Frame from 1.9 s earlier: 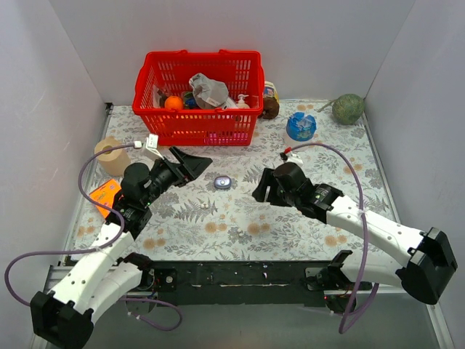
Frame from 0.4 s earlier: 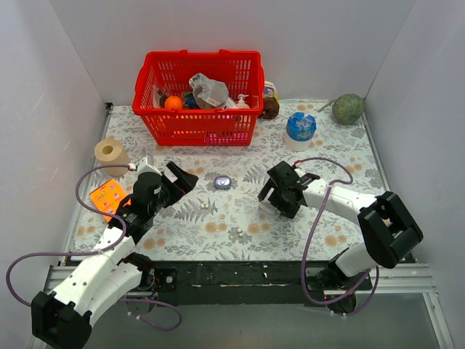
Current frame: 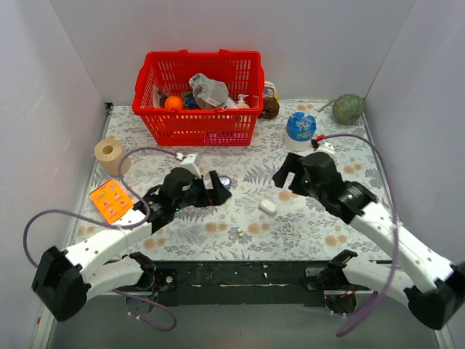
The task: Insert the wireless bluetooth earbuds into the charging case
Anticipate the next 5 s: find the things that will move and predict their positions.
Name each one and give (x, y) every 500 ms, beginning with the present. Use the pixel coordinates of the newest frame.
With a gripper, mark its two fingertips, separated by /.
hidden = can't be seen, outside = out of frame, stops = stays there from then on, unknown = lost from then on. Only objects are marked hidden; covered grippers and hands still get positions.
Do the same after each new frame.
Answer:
white charging case: (268, 207) (268, 207) hidden hidden (273, 198) (252, 202) (232, 207) (232, 215) stops
robot's left gripper: (208, 195)/(230, 193) (254, 195)/(276, 208) (253, 201)/(274, 215) (255, 200)/(277, 215) (256, 201)/(275, 213) (253, 204)/(269, 214) (227, 201)/(240, 217) (229, 205)/(240, 225) (228, 204)/(239, 224) stops
robot's right gripper: (275, 176)/(298, 183) (291, 186)/(315, 183) (293, 187)/(317, 183) (294, 187)/(318, 183) (296, 187)/(320, 183) (297, 189)/(321, 186) (268, 193)/(287, 186) (232, 206)/(251, 193) (229, 208)/(248, 196) (228, 213)/(246, 201) (237, 204)/(255, 195)

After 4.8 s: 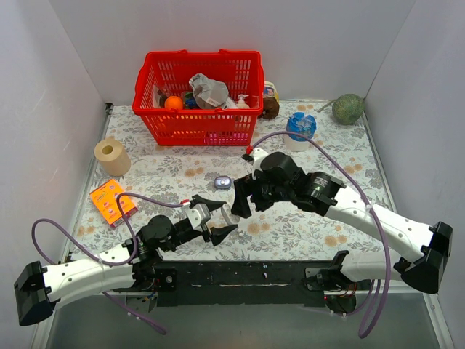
white charging case: (230, 214) (229, 210) (229, 209) (228, 209) (232, 196) (243, 198) (238, 210) (233, 213) (232, 212) (232, 211) (222, 210)
robot's left gripper: (227, 204)/(237, 224) (225, 200)/(237, 220) (225, 199)/(237, 218) (224, 198)/(236, 218) (220, 190)/(239, 213) (225, 194)/(239, 221) (235, 206)/(242, 231) (240, 213)/(242, 229) (240, 211)/(242, 227) (240, 214)/(241, 221) (230, 210)/(232, 217)
robot's right gripper: (232, 210)/(250, 199) (235, 203)/(252, 194) (232, 204)/(243, 197) (234, 203)/(235, 202) (237, 192)/(238, 191) (247, 189)/(248, 187) (240, 205)/(240, 203) (235, 203)/(236, 201) (235, 203)/(235, 201) (235, 204)/(235, 202) (231, 203)/(239, 187)

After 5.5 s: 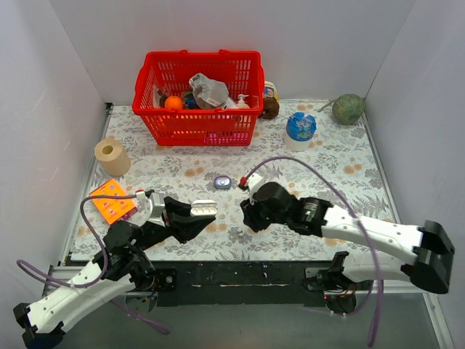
white charging case: (203, 209) (201, 210) (201, 210) (201, 210) (201, 211) (202, 211) (205, 212) (218, 217) (231, 221) (238, 223) (237, 221)
robot's left gripper: (212, 208)/(215, 215) (209, 210)/(212, 217) (207, 210)/(211, 217) (208, 210)/(211, 217) (208, 210)/(211, 217) (208, 211)/(211, 218) (212, 213)/(215, 220) (241, 222)/(241, 230) (247, 226)/(246, 234) stops
robot's right gripper: (244, 221)/(251, 214) (242, 233)/(250, 226) (242, 227)/(249, 222) (241, 228)/(249, 223) (240, 233)/(248, 227) (238, 232)/(240, 231) (248, 217)/(248, 217) (271, 222)/(271, 222) (256, 228)/(256, 228) (247, 225)/(247, 225) (248, 226)/(248, 226)

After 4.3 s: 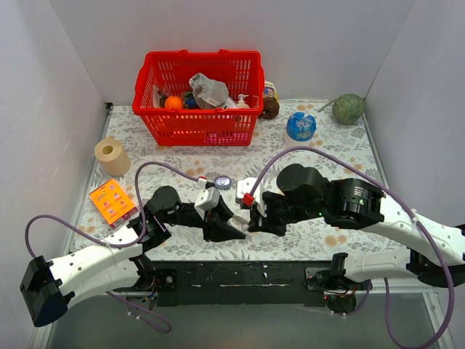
white charging case: (238, 224) (238, 222) (237, 220) (236, 218) (235, 215) (220, 216) (195, 221) (189, 221) stops
robot's left gripper: (247, 228)/(246, 236) (246, 227)/(245, 235) (246, 225)/(245, 234) (246, 221)/(245, 229) (245, 216)/(245, 224) (229, 216)/(230, 225) (204, 220)/(205, 230) (199, 219)/(201, 228) stops
robot's right gripper: (248, 227)/(248, 227) (248, 225)/(248, 225) (247, 225)/(247, 225) (245, 221)/(246, 220) (242, 226)/(245, 211) (259, 205)/(271, 186) (218, 207)/(226, 200) (200, 201)/(208, 194) (198, 204)/(205, 198) (206, 206)/(208, 204) (219, 212)/(225, 202)

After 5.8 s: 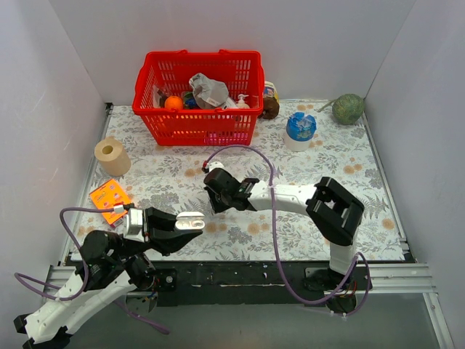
robot's right gripper: (214, 206)/(214, 206) (220, 211)/(220, 211) (232, 211)/(232, 211) (220, 202)/(228, 197) (234, 205)/(241, 201) (237, 202)/(244, 199) (238, 203)/(244, 200) (237, 204)/(243, 201) (237, 204)/(245, 201) (234, 203)/(242, 200) (234, 205)/(241, 202)

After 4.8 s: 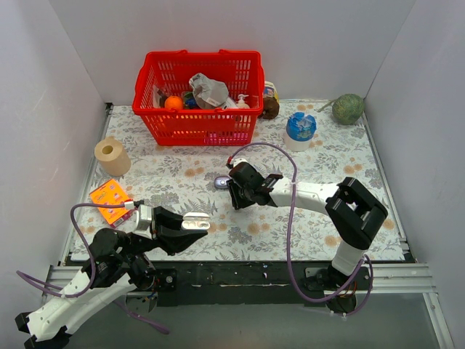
white charging case: (195, 222) (195, 222) (195, 222) (195, 222) (195, 222) (195, 222) (195, 222) (195, 222) (196, 221) (202, 220) (211, 219)
robot's left gripper: (206, 221)/(207, 230) (206, 221)/(207, 230) (206, 221)/(207, 230) (206, 221)/(207, 230) (206, 222)/(207, 230) (206, 222)/(207, 230) (206, 222)/(207, 230) (206, 222)/(207, 230) (206, 222)/(207, 230) (208, 220)/(210, 228) (235, 224)/(235, 232)
robot's right gripper: (234, 204)/(241, 201) (234, 206)/(241, 203) (232, 207)/(239, 204) (230, 207)/(239, 203) (234, 197)/(244, 194) (234, 202)/(243, 199) (234, 204)/(243, 202) (232, 206)/(239, 204) (233, 205)/(235, 205) (242, 194)/(243, 193) (268, 196)/(269, 195)

